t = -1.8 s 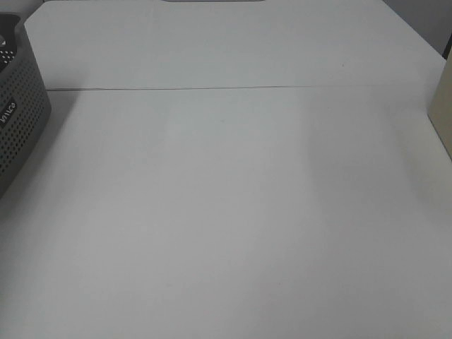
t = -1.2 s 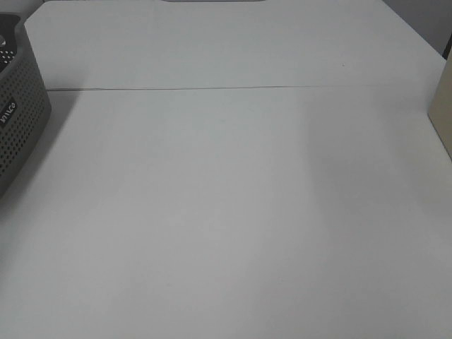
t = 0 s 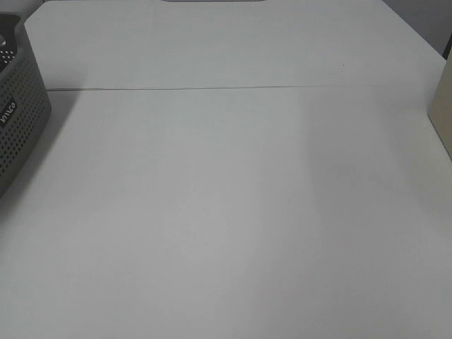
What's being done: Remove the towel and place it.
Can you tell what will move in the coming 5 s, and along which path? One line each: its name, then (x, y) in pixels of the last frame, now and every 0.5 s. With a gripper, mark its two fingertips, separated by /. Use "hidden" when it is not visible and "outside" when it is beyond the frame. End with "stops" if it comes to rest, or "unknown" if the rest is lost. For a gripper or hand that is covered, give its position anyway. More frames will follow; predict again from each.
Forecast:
dark navy towel: hidden hidden hidden hidden hidden (24, 69) (56, 57) (83, 52) (96, 57) (102, 59) (102, 59)
right gripper: outside outside outside outside outside outside outside (336, 138)/(358, 114) (257, 74)/(264, 71) (178, 69)/(191, 64) (148, 93)/(168, 83)

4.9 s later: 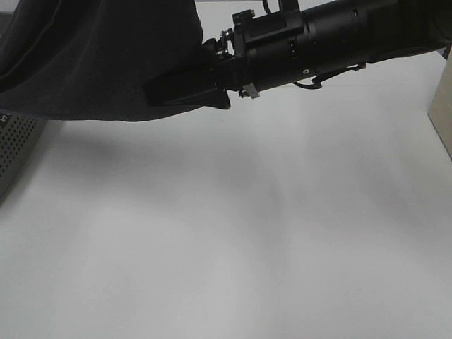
dark navy towel: (102, 59) (102, 59) (107, 59) (120, 54) (155, 36) (239, 72) (312, 64) (267, 64) (223, 64) (215, 54) (228, 47)
right gripper: (145, 93)/(168, 82) (156, 93)/(169, 85) (165, 87)/(170, 83) (175, 83)/(179, 80) outside outside outside outside outside outside outside

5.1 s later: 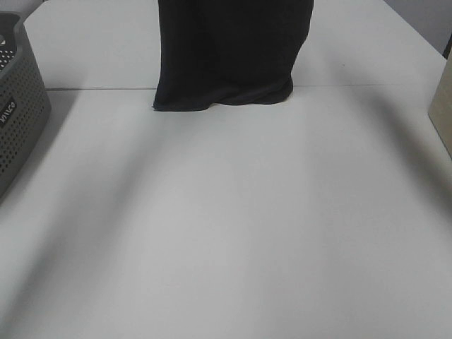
dark navy towel: (230, 47) (223, 47) (206, 49) (222, 53) (251, 57) (233, 56) (235, 74) (225, 96) (226, 175) (228, 242) (232, 258)

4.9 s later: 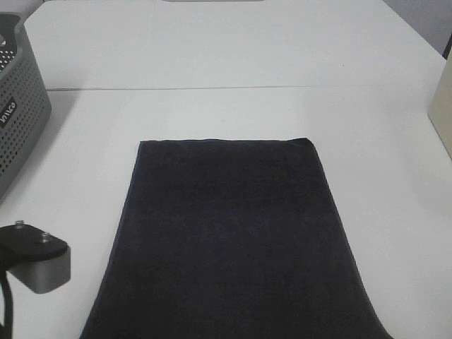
left gripper: outside outside outside outside outside (80, 202)/(133, 213) (70, 161)/(121, 163) (83, 155)/(130, 153) (108, 157)/(150, 151) (118, 155)/(158, 148) (126, 159)/(167, 150)
right gripper: outside outside outside outside (374, 304)/(428, 298) (365, 231)/(414, 233) (363, 152)/(404, 168) (341, 128)/(385, 145) (328, 140)/(368, 156) (322, 145)/(360, 161) (302, 145)/(342, 160)

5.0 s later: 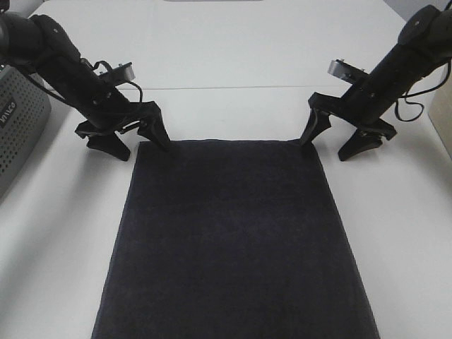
dark navy towel: (232, 258) (233, 257) (234, 257) (234, 256) (235, 239) (232, 221) (230, 217) (229, 217) (229, 221) (229, 224) (228, 225)
left gripper: (126, 159)/(167, 150) (158, 160)/(201, 154) (173, 163)/(187, 160) (173, 164)/(177, 162) (173, 118)/(179, 116) (179, 76)/(185, 73) (178, 73)/(184, 71) (176, 81)/(182, 78) (174, 96)/(180, 93) (173, 107)/(179, 104) (171, 116)/(177, 113)
right gripper: (302, 145)/(342, 160) (267, 147)/(309, 151) (284, 150)/(299, 150) (296, 150)/(301, 149) (295, 104)/(299, 104) (292, 71)/(296, 71) (290, 70)/(294, 70) (288, 75)/(292, 76) (285, 89)/(289, 89) (284, 95)/(288, 96) (283, 95)/(287, 95)

